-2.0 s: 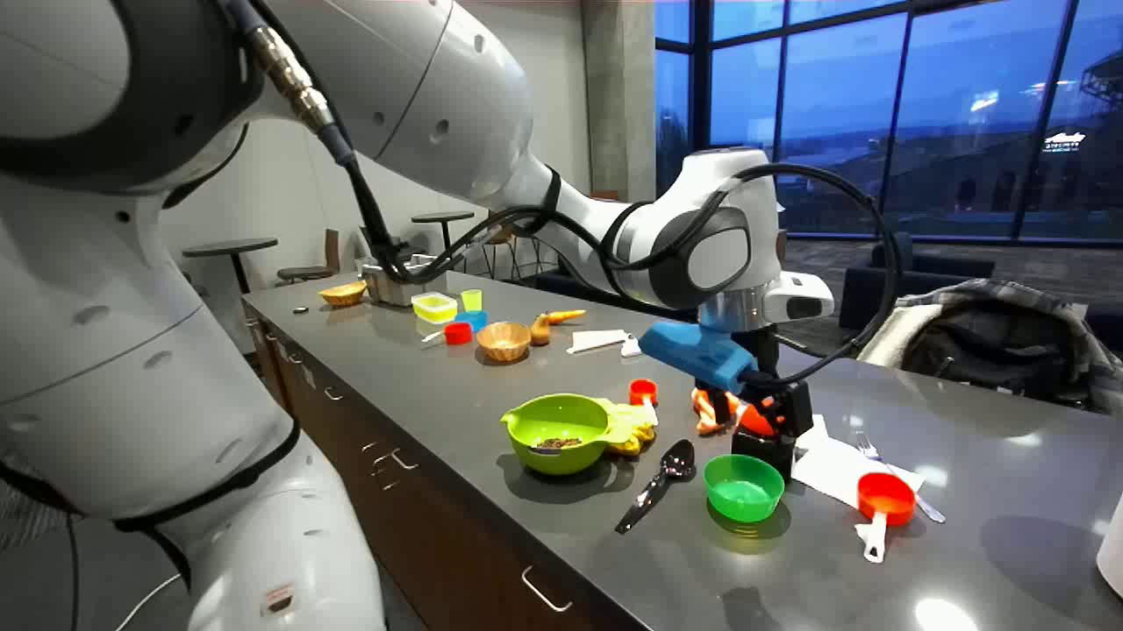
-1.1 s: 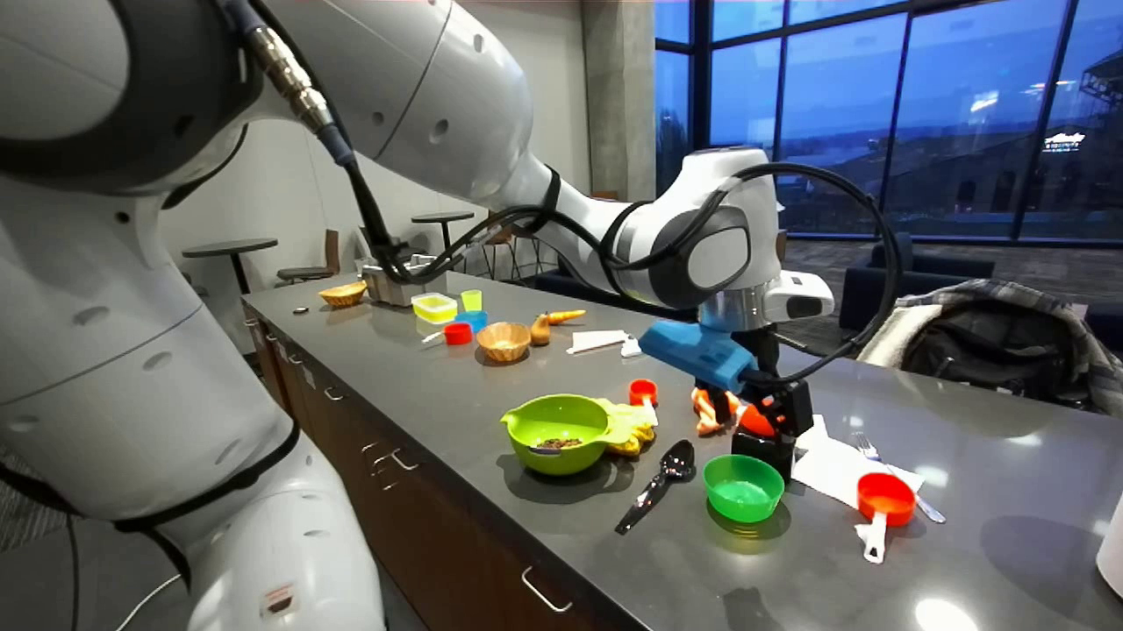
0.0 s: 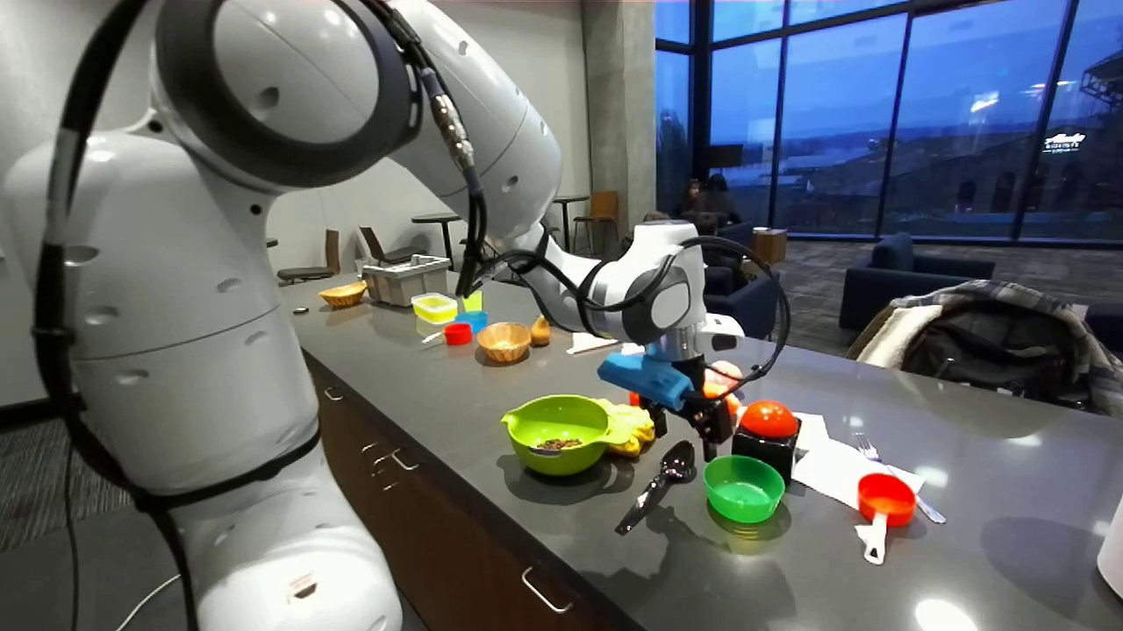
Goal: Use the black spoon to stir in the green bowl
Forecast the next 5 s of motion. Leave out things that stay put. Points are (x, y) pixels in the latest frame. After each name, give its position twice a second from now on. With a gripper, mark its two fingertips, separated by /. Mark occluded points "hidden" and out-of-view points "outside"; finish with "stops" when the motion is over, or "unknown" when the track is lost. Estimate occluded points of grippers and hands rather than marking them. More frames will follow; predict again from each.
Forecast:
gripper: (710, 457)/(664, 436) (694, 483)/(655, 455) (678, 493)/(644, 462) (672, 504)/(636, 475) (680, 510)/(637, 485) (683, 485)/(637, 470) (688, 450)/(642, 440) (683, 447)/(638, 436) (662, 483)/(619, 466) (656, 502)/(615, 481) (662, 511)/(620, 489)

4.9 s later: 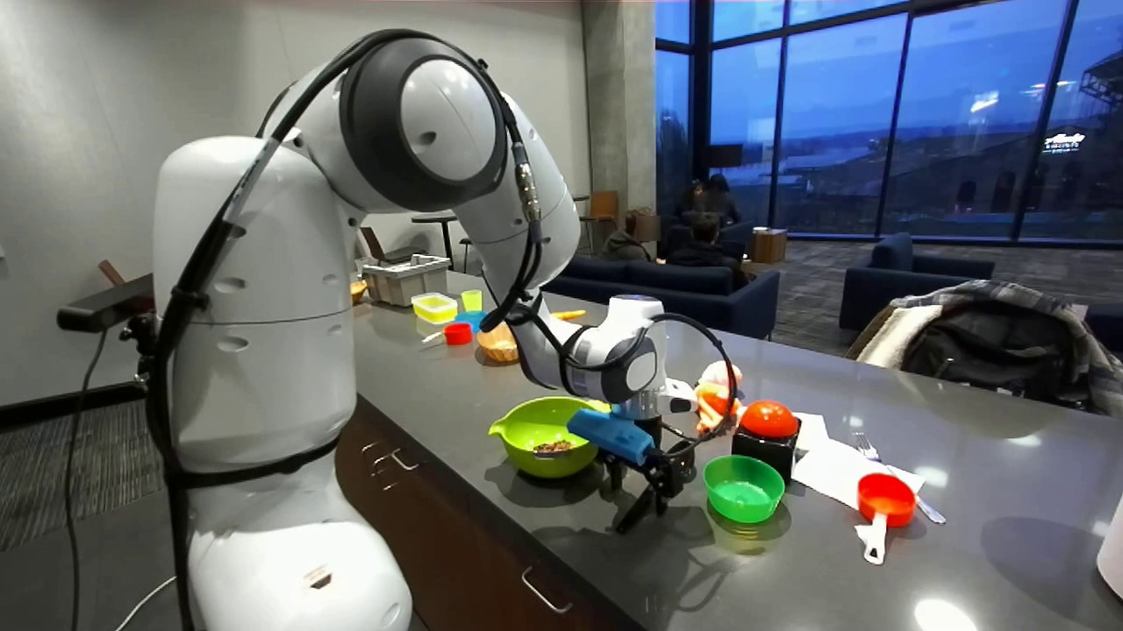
black plastic spoon: (660, 484) (654, 482) (646, 475) (655, 466) (649, 431) (602, 382) (554, 356) (548, 375) (560, 403) (563, 421) (549, 438)
gripper: (661, 510)/(619, 489) (651, 503)/(620, 488) (639, 490)/(636, 489) (649, 486)/(647, 485) (651, 458)/(648, 457) (595, 396)/(593, 396) (536, 358)/(534, 357) (531, 379)/(529, 378) (546, 408)/(544, 407) (555, 421)/(553, 419) (572, 424)/(554, 409)

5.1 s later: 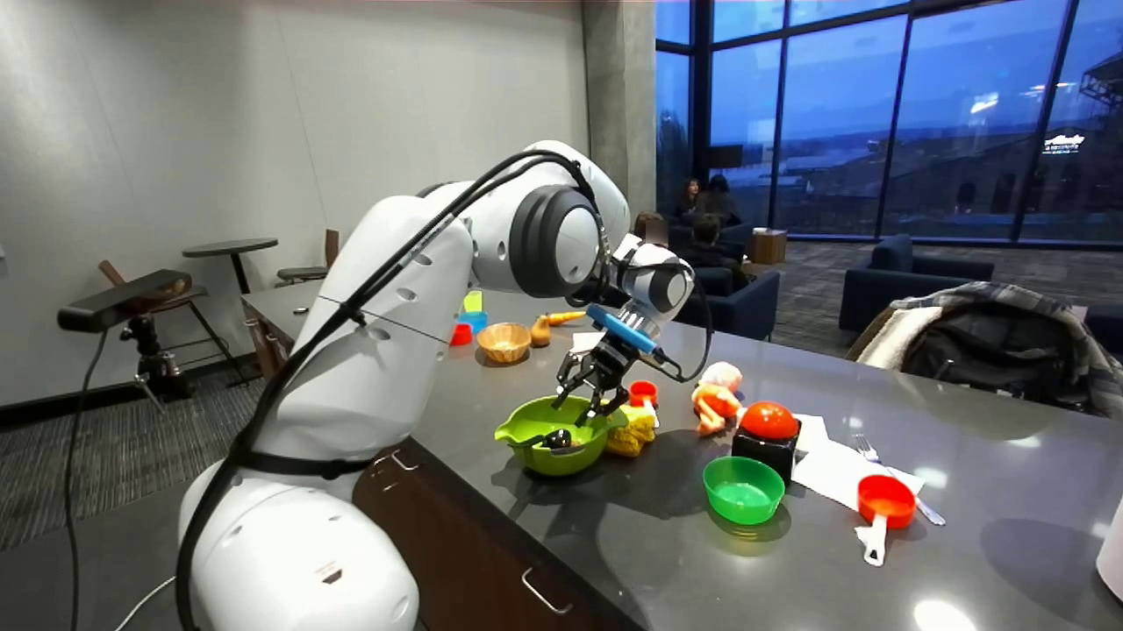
gripper: (576, 425)/(555, 408) (606, 423)/(567, 406) (606, 418)/(569, 404) (599, 408)/(565, 395) (590, 414)/(558, 405) (581, 433)/(548, 422) (586, 451)/(546, 432) (584, 443)/(538, 420) (576, 450)/(529, 425) (566, 464)/(521, 435) (551, 467)/(526, 449)

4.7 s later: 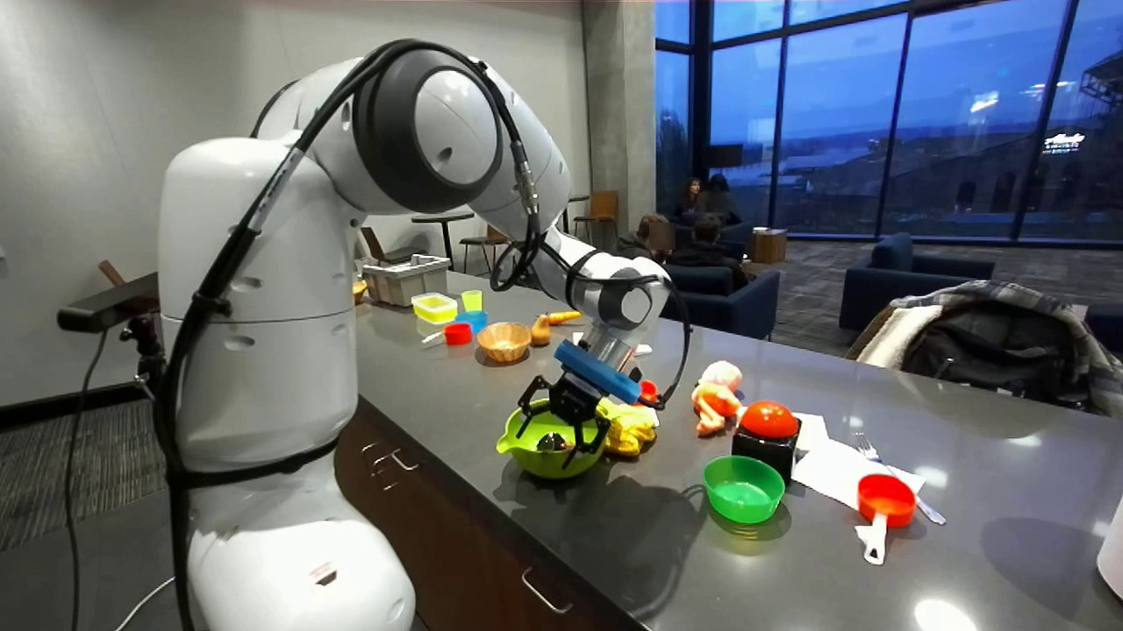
black plastic spoon: (551, 445) (548, 441) (543, 431) (535, 415) (535, 417) (541, 418) (550, 418) (564, 417) (576, 417) (582, 415) (572, 415)
gripper: (563, 466)/(521, 438) (547, 464)/(529, 452) (531, 443)/(529, 441) (522, 416)/(521, 414) (521, 403)/(519, 402) (525, 403)/(523, 402) (538, 400)/(537, 399) (556, 395)/(554, 394) (568, 391)/(566, 390) (571, 390)/(569, 389) (559, 385)/(558, 384)

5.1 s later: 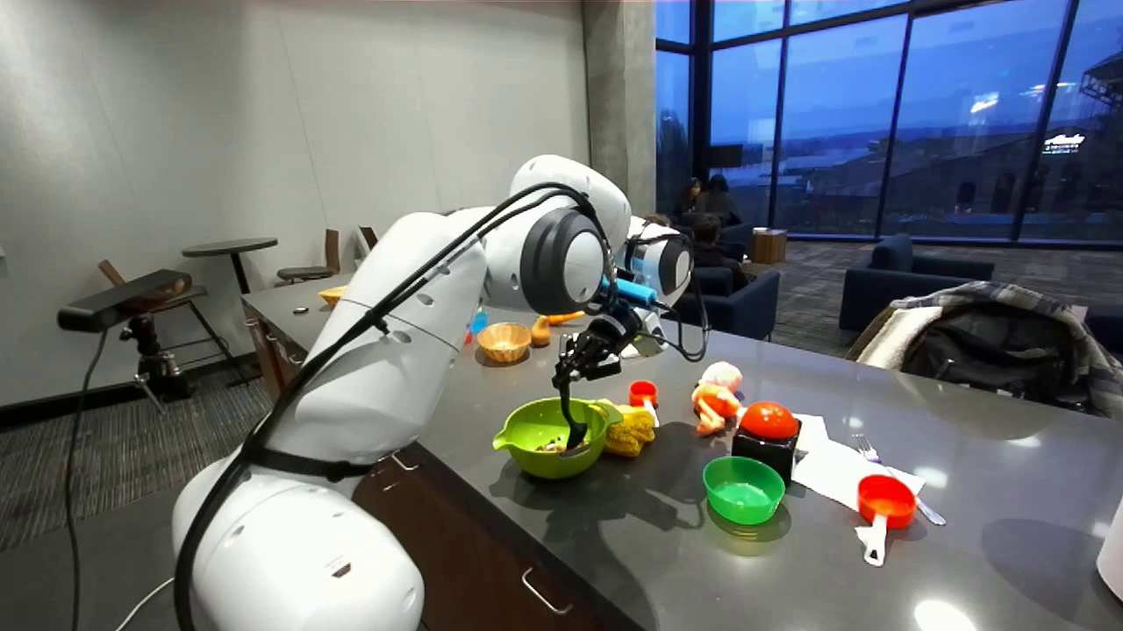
black plastic spoon: (570, 415) (550, 421) (530, 426) (536, 419) (548, 419) (560, 419) (561, 419) (545, 421) (532, 424) (536, 421) (543, 418)
gripper: (557, 385)/(555, 385) (534, 400)/(533, 399) (516, 406)/(515, 405) (524, 401)/(522, 400) (545, 399)/(543, 398) (554, 399)/(552, 398) (552, 394)/(550, 393) (529, 401)/(528, 401) (518, 406)/(517, 405) (523, 402)/(521, 401) (539, 403)/(537, 402)

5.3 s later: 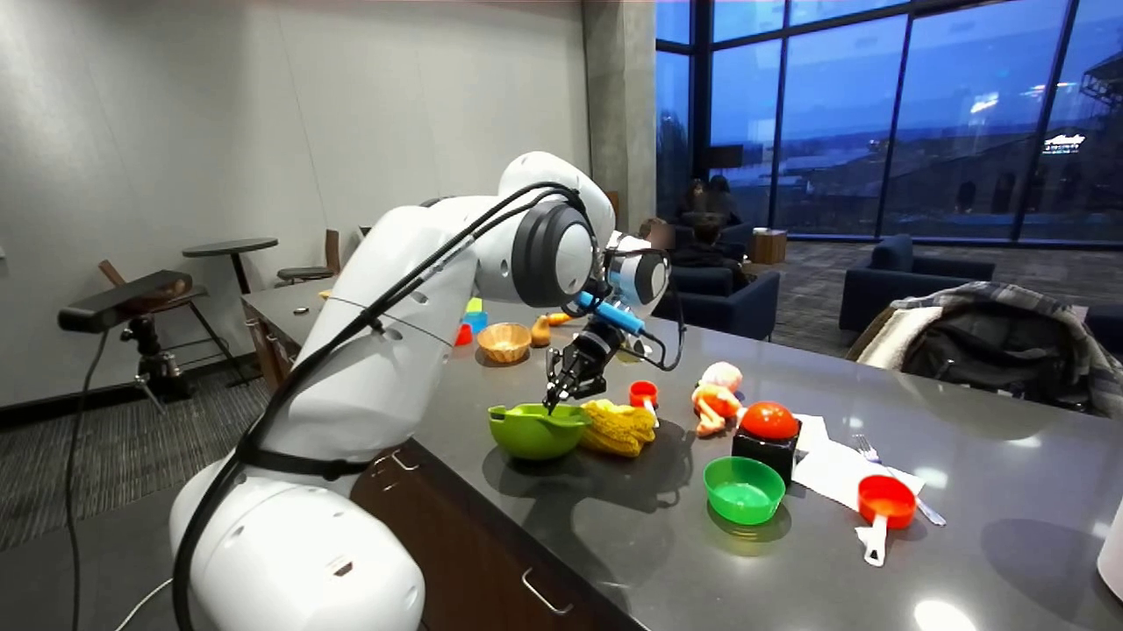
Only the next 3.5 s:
black plastic spoon: (546, 419) (549, 448) stops
gripper: (547, 406)/(546, 405) (560, 414)/(550, 407) (579, 420)/(548, 400) (618, 422)/(577, 406) (649, 411)/(609, 403) (674, 391)/(635, 384) (708, 369)/(667, 362) (732, 347)/(686, 339)

